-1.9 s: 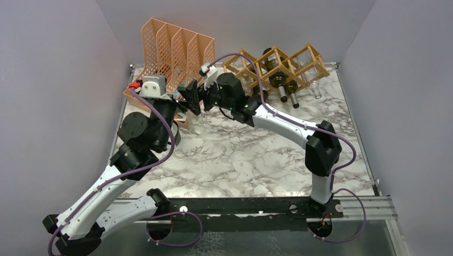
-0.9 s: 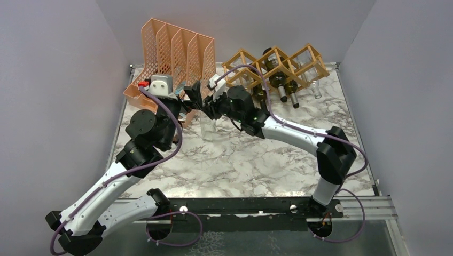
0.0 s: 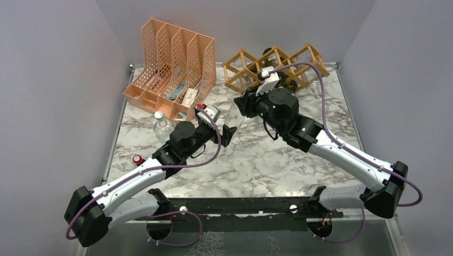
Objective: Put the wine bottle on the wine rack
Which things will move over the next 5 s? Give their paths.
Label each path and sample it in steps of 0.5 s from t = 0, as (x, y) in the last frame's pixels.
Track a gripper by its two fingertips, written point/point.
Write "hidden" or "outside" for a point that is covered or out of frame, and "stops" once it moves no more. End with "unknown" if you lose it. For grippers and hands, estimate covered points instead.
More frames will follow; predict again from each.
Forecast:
slim clear glass bottle: (233, 118) (235, 119) (236, 119) (244, 125) (245, 115) (245, 115) (247, 111) (257, 89) (267, 68) (264, 53) (258, 51)
robot's left gripper: (219, 114)/(236, 127) (231, 116)/(243, 128) (234, 115)/(244, 126) (237, 112)/(241, 125) (250, 105)/(249, 116) (256, 109)/(253, 118) (257, 111)/(254, 121) (256, 104)/(254, 120) (235, 92)/(247, 113) (203, 88)/(227, 98) (192, 89)/(218, 95)
robot's right gripper: (236, 98)/(242, 97) (237, 101)/(243, 100) (239, 102)/(250, 100) (254, 108)/(270, 103) (257, 123)/(273, 114) (252, 135)/(267, 126) (251, 137)/(262, 130) (258, 130)/(271, 124) (265, 95)/(280, 92) (259, 74)/(272, 73) (253, 67)/(266, 66)

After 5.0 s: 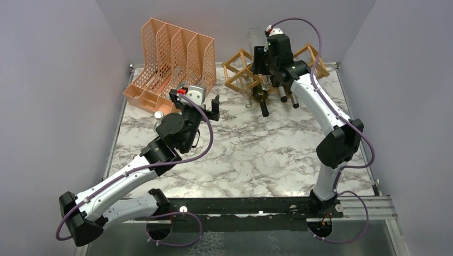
slim clear glass bottle: (258, 51) (260, 59) (260, 61) stops
wide clear glass bottle: (166, 132) (166, 132) (166, 132) (166, 132) (166, 132) (166, 132) (166, 132) (166, 132) (167, 132) (182, 136) (198, 139)
robot's left gripper: (192, 89)/(218, 95) (192, 91)/(218, 98) (194, 91)/(219, 99) (195, 92)/(220, 99) (194, 92)/(219, 99) (175, 86)/(203, 90) (141, 86)/(172, 84) (133, 89)/(164, 84) (132, 90)/(163, 85) (135, 90)/(165, 85) (166, 90)/(194, 91)
robot's right gripper: (253, 67)/(266, 66) (258, 72)/(270, 70) (258, 73)/(270, 70) (257, 73)/(271, 70) (256, 69)/(273, 66) (221, 99)/(235, 90) (180, 128)/(190, 116) (157, 128)/(165, 117) (156, 121)/(159, 117) (177, 126)/(181, 120) (209, 138)/(213, 132)

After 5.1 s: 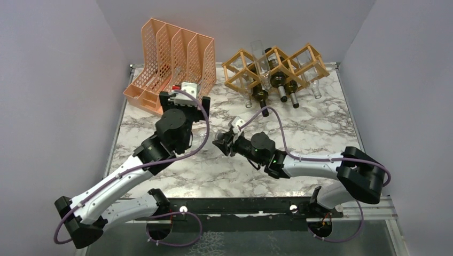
wide clear glass bottle: (201, 139) (208, 144) (212, 148) (211, 151) (210, 154) (208, 155) (207, 153) (206, 151) (206, 149) (213, 138) (224, 108)
robot's left gripper: (175, 93)/(202, 97) (183, 120)/(204, 123) (187, 131)/(207, 132) (189, 136)/(208, 137) (188, 136)/(207, 136) (184, 133)/(204, 134) (177, 129)/(198, 127) (172, 127)/(193, 123) (172, 127)/(193, 124) (171, 127)/(193, 123) (169, 123)/(191, 119)
robot's right gripper: (214, 140)/(218, 135) (226, 149)/(230, 144) (234, 157)/(238, 153) (239, 161)/(240, 160) (233, 161)/(242, 152) (231, 162)/(240, 148) (228, 165)/(231, 159) (224, 168)/(228, 160) (223, 166)/(226, 160) (231, 157)/(235, 152) (239, 134)/(244, 129)

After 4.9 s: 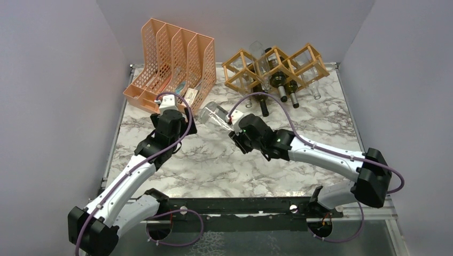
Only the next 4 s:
wide clear glass bottle: (219, 119) (247, 61) (297, 40) (294, 54) (295, 55) (297, 58) stops
robot's left gripper: (170, 125)/(191, 121) (168, 122)/(190, 118) (174, 122)/(196, 120) (190, 124)/(210, 123) (191, 125)/(211, 126) (191, 124)/(211, 126) (189, 121)/(209, 123) (174, 103)/(198, 107) (153, 95)/(180, 98)
robot's right gripper: (237, 142)/(242, 137) (256, 91)/(263, 87) (294, 68)/(301, 67) (292, 77)/(299, 77) (293, 78)/(300, 77) (291, 74)/(304, 73) (294, 67)/(312, 66) (300, 98)/(318, 102) (318, 115)/(337, 121)

